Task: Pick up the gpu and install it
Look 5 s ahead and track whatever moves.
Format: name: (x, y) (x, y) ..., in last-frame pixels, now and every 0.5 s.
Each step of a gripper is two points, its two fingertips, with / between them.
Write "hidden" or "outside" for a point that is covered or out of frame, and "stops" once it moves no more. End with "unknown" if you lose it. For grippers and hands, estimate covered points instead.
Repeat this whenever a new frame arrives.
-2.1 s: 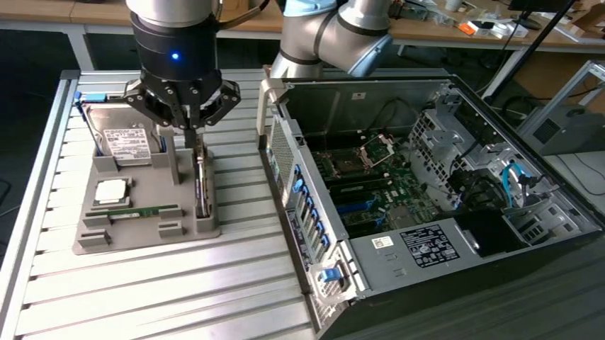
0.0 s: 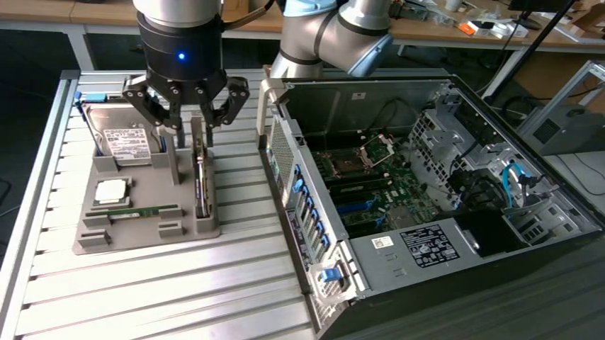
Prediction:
gripper: (205, 142)/(185, 143) (210, 141)/(180, 142) (210, 145)/(181, 146) (210, 148)/(181, 150) (210, 152)/(182, 153) (211, 155)/(182, 156) (211, 157)/(182, 158) (211, 158)/(182, 160) stops

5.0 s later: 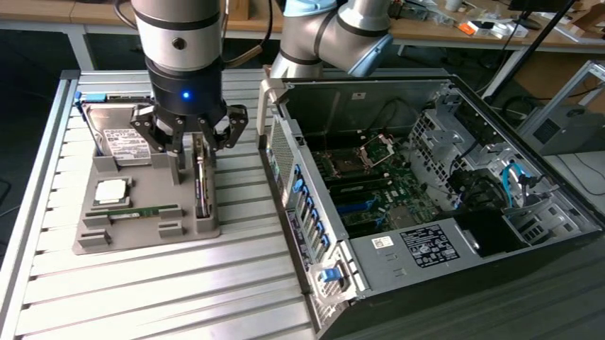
gripper: (211, 163)/(183, 164) (211, 164)/(183, 166) (211, 165)/(183, 167) (211, 167)/(184, 168) (211, 168)/(184, 170) (211, 169)/(184, 171) (211, 171)/(184, 173) (211, 173)/(184, 174) stops

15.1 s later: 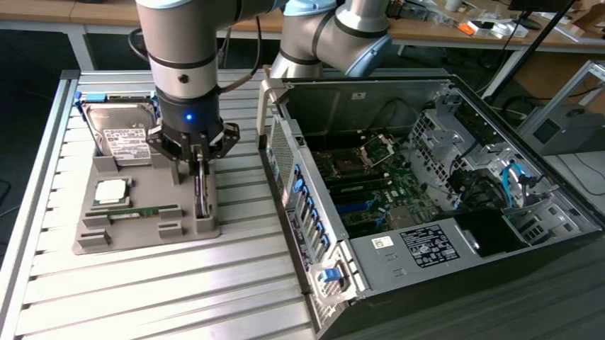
gripper: (203, 171)/(192, 172) (202, 170)/(192, 171) (202, 169)/(192, 170) (202, 168)/(191, 169) (202, 167)/(191, 168) (202, 166)/(191, 166) (202, 164)/(191, 165) (202, 163)/(191, 163) stops

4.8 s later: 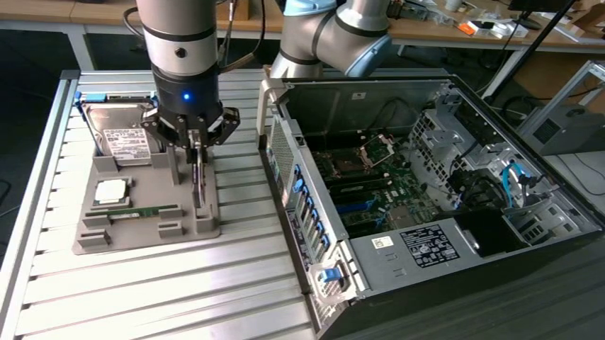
graphics card: (199, 170) (198, 168) (198, 166) (198, 165) (197, 164) (197, 163) (197, 162) stops
gripper: (202, 159)/(190, 159) (201, 157)/(190, 158) (201, 155)/(190, 156) (201, 154)/(190, 154) (201, 152)/(190, 153) (201, 151)/(190, 152) (201, 150)/(190, 150) (201, 148)/(189, 149) stops

